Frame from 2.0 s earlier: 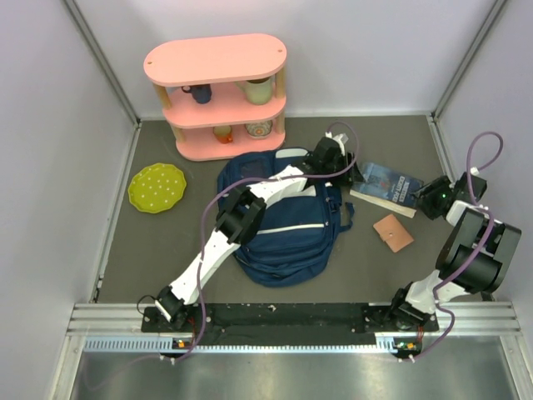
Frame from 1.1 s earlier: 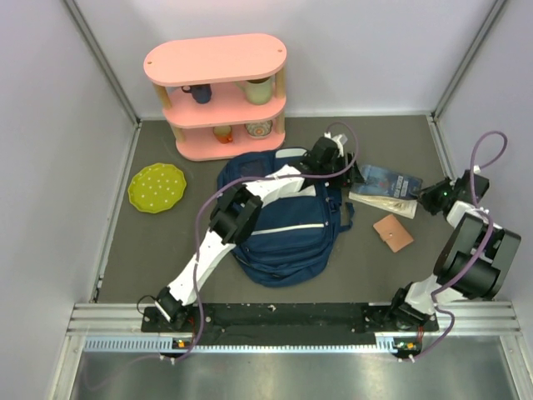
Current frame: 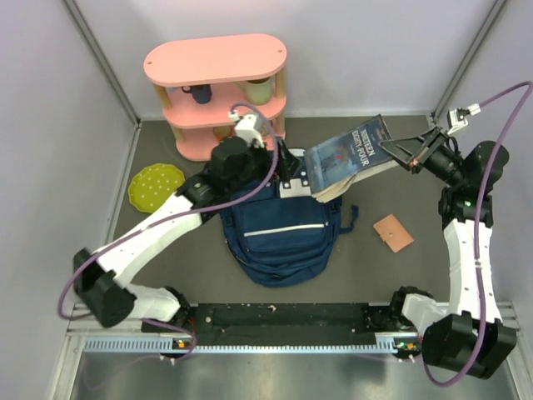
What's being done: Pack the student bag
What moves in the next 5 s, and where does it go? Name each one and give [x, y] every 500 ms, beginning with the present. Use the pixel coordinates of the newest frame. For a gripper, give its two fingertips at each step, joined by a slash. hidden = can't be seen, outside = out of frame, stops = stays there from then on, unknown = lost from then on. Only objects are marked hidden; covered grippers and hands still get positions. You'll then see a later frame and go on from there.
blue Nineteen Eighty-Four book: [350, 158] [330, 185] [312, 203] [304, 205] [303, 206] [303, 207] [305, 207] [305, 207] [303, 205] [304, 205] [288, 197]
robot's left gripper: [274, 159]/[299, 160] [217, 138]/[247, 135] [238, 149]/[267, 149] [262, 185]/[287, 188] [272, 203]/[295, 205] [277, 205]/[299, 206] [281, 207]/[301, 208] [266, 191]/[290, 192] [275, 176]/[293, 182] [297, 183]/[300, 188] [288, 181]/[290, 182]
robot's right gripper: [379, 142]/[379, 142] [366, 160]/[366, 160] [323, 183]/[323, 183] [320, 168]/[327, 178] [329, 198]/[343, 210] [324, 197]/[334, 208] [327, 197]/[328, 198] [328, 187]/[329, 188] [322, 186]/[322, 186] [321, 189]/[321, 189] [317, 173]/[323, 175]

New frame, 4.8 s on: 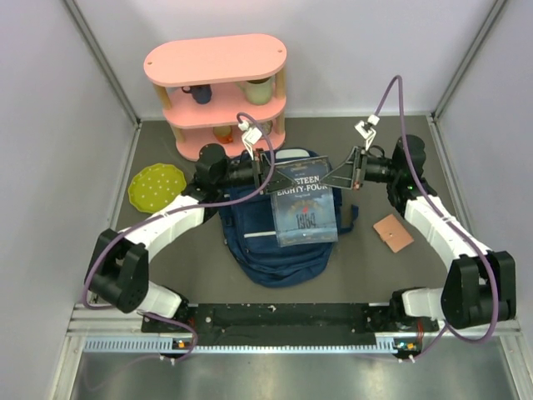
blue Nineteen Eighty-Four book: [303, 202] [270, 190] [272, 181] [277, 179] [280, 177] [281, 179] [307, 184] [353, 196] [362, 198] [368, 199] [368, 200]
robot's left gripper: [296, 182]/[297, 183] [257, 176]/[259, 175] [254, 169]/[256, 168] [260, 167]/[261, 166] [261, 166]/[262, 165] [262, 166]/[262, 165] [252, 177]/[267, 175] [268, 225]/[290, 241] [273, 231]/[292, 252] [279, 230]/[292, 251] [280, 231]/[292, 251]
robot's right gripper: [319, 179]/[319, 179] [324, 186]/[335, 192] [303, 207]/[308, 215] [295, 198]/[296, 205] [294, 194]/[293, 195] [293, 194]/[293, 195] [308, 200]/[309, 201] [357, 207]/[359, 209] [365, 212]/[367, 214] stops

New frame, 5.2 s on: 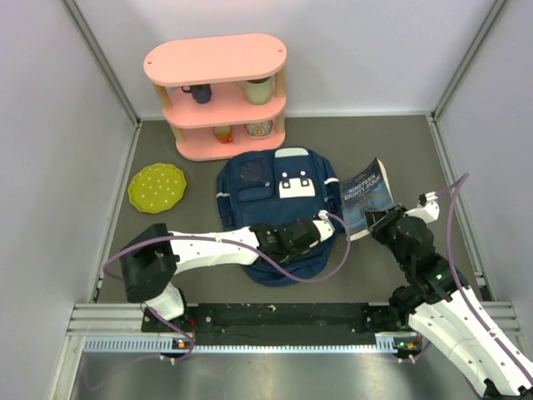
blue Nineteen Eighty-Four book: [368, 200] [373, 201] [377, 203] [377, 203] [376, 204] [376, 205] [383, 207] [373, 203] [346, 227] [327, 231] [316, 224]
robot's left gripper: [285, 238]/[291, 247] [295, 234]/[295, 234] [308, 233]/[308, 233] [301, 228]/[319, 244] [305, 230]/[320, 250] [306, 242]/[307, 243] [300, 209]/[300, 209] [285, 189]/[285, 189] stops
robot's right gripper: [368, 212]/[370, 214] [371, 214]/[373, 216] [378, 215]/[381, 217] [377, 216]/[380, 217] [376, 217]/[379, 219] [376, 217]/[379, 219] [383, 220]/[385, 222] [378, 216]/[381, 217] [353, 238]/[354, 239] [337, 244]/[338, 245] [324, 227]/[325, 229]

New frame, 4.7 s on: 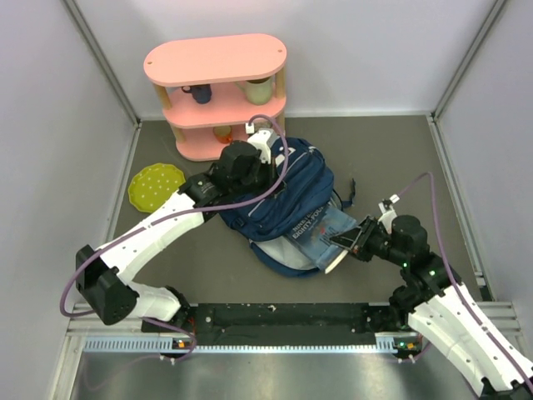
blue Nineteen Eighty-Four book: [321, 231] [313, 218] [303, 208] [292, 205] [285, 209] [282, 212] hidden hidden hidden hidden hidden
robot's left gripper: [284, 185]/[284, 185] [287, 187]/[287, 187] [289, 188]/[289, 188] [289, 189]/[289, 189] [288, 190]/[288, 190] [288, 191]/[288, 191] [287, 190]/[287, 190] [288, 191]/[288, 191] [288, 191]/[288, 191] [288, 192]/[288, 192] [289, 195]/[289, 195]
robot's right gripper: [330, 239]/[331, 240] [323, 222]/[324, 223] [313, 217]/[314, 219] [295, 212]/[296, 214] [286, 215]/[293, 226] [293, 226]/[302, 239] [298, 230]/[300, 232] [285, 212]/[286, 214] [288, 222]/[295, 229] [290, 216]/[290, 217] [288, 208]/[295, 215]

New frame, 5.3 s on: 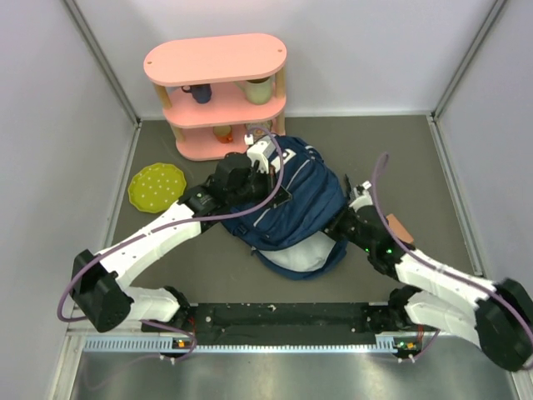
navy blue backpack: [286, 207] [291, 218] [286, 220] [284, 219] [283, 218] [283, 218] [281, 215] [278, 213] stops
robot's left gripper: [290, 196]/[290, 196] [295, 207]/[295, 207] [294, 223]/[294, 223] [292, 221]/[292, 221] [292, 220]/[292, 220] [292, 218]/[292, 218] [294, 221]/[294, 221] [290, 229]/[290, 229] [273, 224]/[288, 231] [237, 201]/[266, 206] [212, 222]/[240, 219]
robot's right gripper: [305, 215]/[315, 222] [337, 232]/[350, 240] [359, 232]/[374, 243] [342, 243]/[355, 252] [327, 242]/[340, 250] [334, 246]/[337, 247] [338, 244]/[338, 244] [342, 245]/[342, 245] [342, 236]/[355, 243] [324, 242]/[340, 253] [305, 253]/[319, 261]

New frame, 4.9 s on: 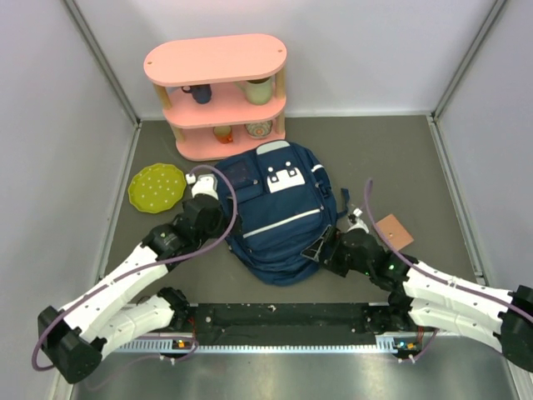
navy blue backpack: [276, 211] [281, 209] [289, 207] [290, 207] [291, 208] [284, 209] [279, 208] [280, 206] [282, 205] stops
robot's left gripper: [212, 222]/[240, 220] [214, 232]/[240, 228] [228, 243]/[251, 238] [230, 238]/[250, 232] [243, 234]/[243, 234] [248, 248]/[248, 248] [246, 250]/[246, 250] [250, 245]/[250, 245] [254, 249]/[254, 249] [261, 250]/[261, 250] [261, 250]/[261, 250]
robot's right gripper: [303, 253]/[319, 262] [336, 238]/[336, 238] [342, 216]/[357, 222] [341, 239]/[357, 246] [325, 268]/[337, 271] [325, 256]/[340, 258] [330, 250]/[348, 250] [305, 276]/[321, 270] [287, 269]/[300, 266] [290, 270]/[299, 269] [290, 266]/[301, 266]

